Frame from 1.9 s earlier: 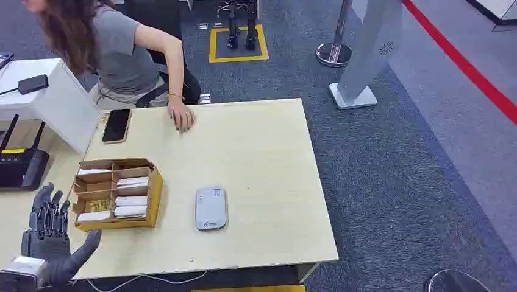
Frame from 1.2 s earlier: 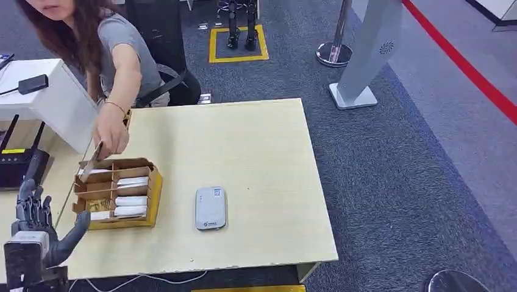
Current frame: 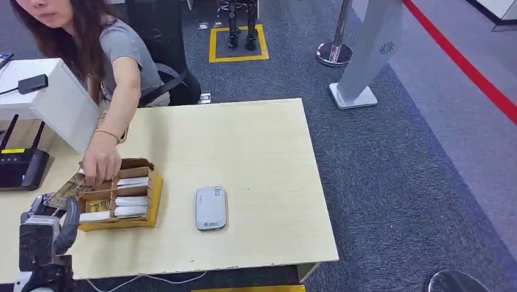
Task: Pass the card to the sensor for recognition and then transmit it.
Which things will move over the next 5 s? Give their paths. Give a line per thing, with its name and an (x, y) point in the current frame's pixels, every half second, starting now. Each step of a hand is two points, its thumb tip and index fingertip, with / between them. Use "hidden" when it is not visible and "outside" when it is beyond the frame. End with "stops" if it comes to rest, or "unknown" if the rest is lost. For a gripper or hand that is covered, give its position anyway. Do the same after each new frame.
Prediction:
beige printed card: (69, 190) (72, 190) (75, 190) (98, 187) (142, 190) (162, 192) (182, 195) (203, 200) (208, 204) (204, 199) (179, 170)
left robot hand: (71, 199)/(58, 198) (73, 200)/(60, 198) (75, 201)/(61, 198) (95, 195)/(84, 190) (143, 194)/(138, 188) (159, 198)/(157, 191) (175, 202)/(176, 195) (196, 206)/(200, 198) (202, 209)/(206, 202) (198, 204)/(203, 196) (173, 177)/(173, 169)
human hand: (84, 172)/(90, 185) (121, 155)/(127, 166) (158, 139)/(165, 147) (162, 140)/(172, 149) (162, 140)/(171, 149) (162, 140)/(171, 149) (162, 140)/(171, 149) (162, 140)/(171, 149) (162, 140)/(171, 149) (162, 140)/(171, 149) (154, 126)/(169, 143)

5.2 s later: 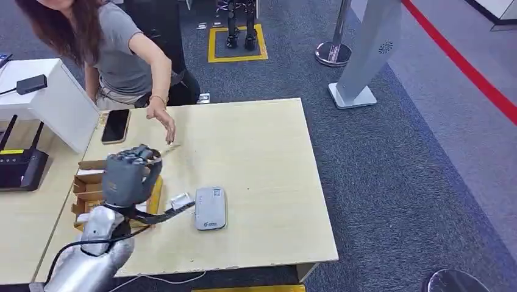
beige printed card: (164, 152) (82, 140) (33, 152) (28, 154) (102, 124) (148, 127) hidden hidden hidden hidden hidden
left robot hand: (158, 161)/(154, 152) (82, 150)/(69, 146) (28, 163)/(17, 160) (27, 164)/(13, 161) (56, 167)/(20, 163) (53, 185)/(13, 180) (49, 231)/(4, 192) (48, 234)/(2, 195) (63, 242)/(35, 198) (79, 250)/(67, 200) (91, 244)/(87, 197)
human hand: (149, 117)/(168, 140) (99, 120)/(123, 145) (40, 129)/(45, 142) (43, 134)/(40, 149) (100, 111)/(101, 118) (144, 117)/(144, 126) (139, 122)/(136, 136) stops

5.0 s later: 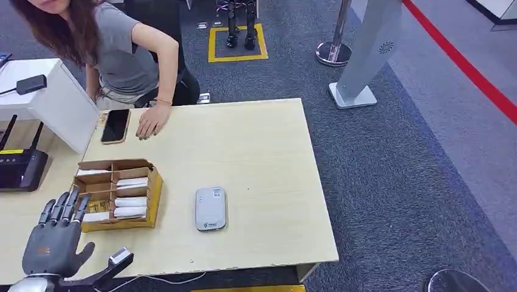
left robot hand: (91, 244)/(87, 197) (111, 238)/(109, 192) (120, 241)/(119, 194) (122, 240)/(120, 194) (124, 239)/(122, 194) (124, 237)/(122, 192) (119, 231)/(117, 186) (122, 230)/(118, 185) (124, 227)/(119, 183) (124, 226)/(114, 182) (122, 229)/(113, 185)

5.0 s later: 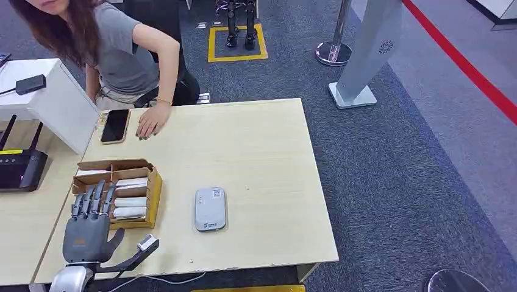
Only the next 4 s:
yellow printed card: hidden hidden hidden (128, 211) (115, 190) (83, 151) (58, 120) (62, 121) (73, 119)
left robot hand: (122, 229)/(113, 185) (122, 226)/(117, 195) (121, 222)/(120, 204) (119, 216)/(120, 208) (107, 198)/(106, 189) (73, 156)/(73, 147) (47, 123)/(47, 114) (51, 129)/(48, 112) (56, 140)/(44, 94)
human hand: (140, 122)/(137, 136) (140, 122)/(137, 136) (140, 122)/(137, 136) (137, 121)/(136, 136) (124, 119)/(135, 139) (99, 117)/(97, 134) (76, 116)/(65, 129) (64, 118)/(62, 124) (73, 117)/(75, 122)

